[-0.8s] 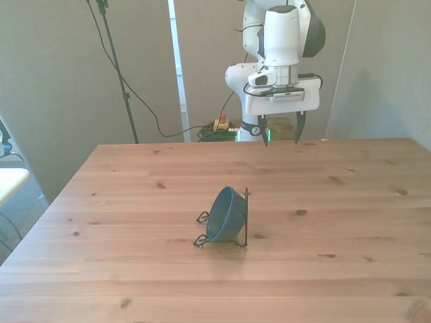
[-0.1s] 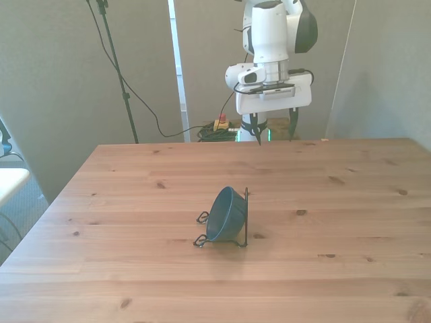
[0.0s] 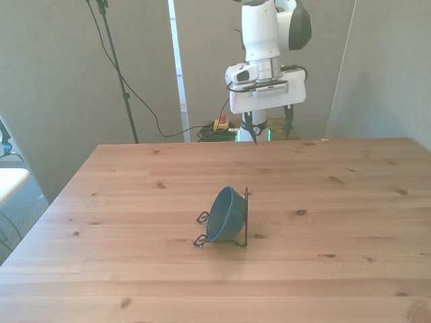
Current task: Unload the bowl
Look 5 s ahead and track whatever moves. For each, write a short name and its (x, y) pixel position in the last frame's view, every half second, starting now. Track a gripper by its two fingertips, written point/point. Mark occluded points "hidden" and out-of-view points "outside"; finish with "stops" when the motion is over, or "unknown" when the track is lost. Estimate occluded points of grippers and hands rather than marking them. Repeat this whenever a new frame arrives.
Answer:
gripper: (258, 141)/(286, 137) (242, 148)/(272, 139) (230, 162)/(261, 154) (220, 165)/(253, 156) (210, 175)/(243, 163) (211, 189)/(242, 174) (216, 199)/(245, 181) (221, 203)/(249, 183) (226, 202)/(243, 190) (231, 199)/(237, 195) (236, 197)/(236, 197)

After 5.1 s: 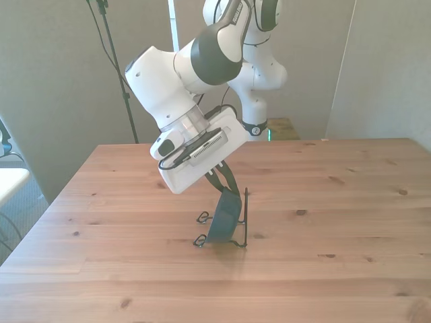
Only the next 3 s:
blue bowl: (224, 216) (223, 183) (221, 149) (229, 152) (239, 164) (249, 176) (247, 180)
gripper: (235, 197)/(235, 197) (228, 179)/(228, 179) (237, 133)/(237, 133) (264, 146)/(264, 146) (270, 170)/(270, 170) (269, 170)/(269, 170) (259, 176)/(269, 171)

